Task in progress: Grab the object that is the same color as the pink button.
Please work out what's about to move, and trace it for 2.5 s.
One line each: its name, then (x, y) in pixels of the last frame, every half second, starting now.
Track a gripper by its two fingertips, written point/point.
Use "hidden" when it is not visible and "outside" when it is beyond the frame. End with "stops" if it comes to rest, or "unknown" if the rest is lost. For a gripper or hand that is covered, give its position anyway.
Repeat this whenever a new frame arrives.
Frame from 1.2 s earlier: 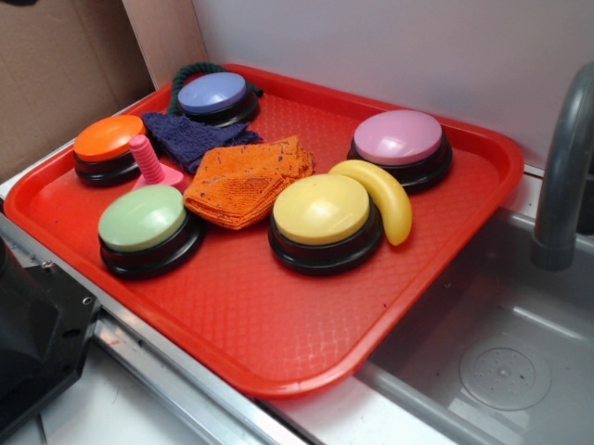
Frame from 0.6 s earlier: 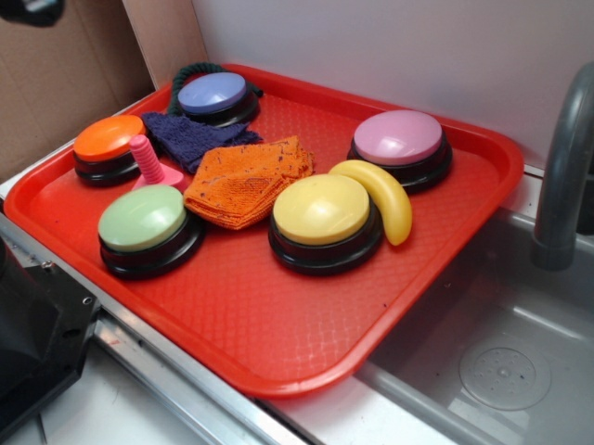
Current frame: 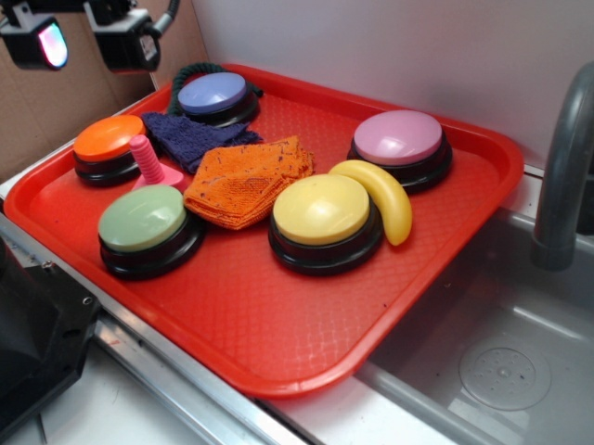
pink plastic toy screw: (155, 171) (155, 171) (155, 171) (155, 171) (153, 164) (158, 123)
robot's right gripper: (62, 72)/(135, 71) (87, 126)/(161, 122) (104, 155)/(174, 144) (124, 168)/(186, 157) (134, 168)/(170, 161) (140, 121)/(177, 121)

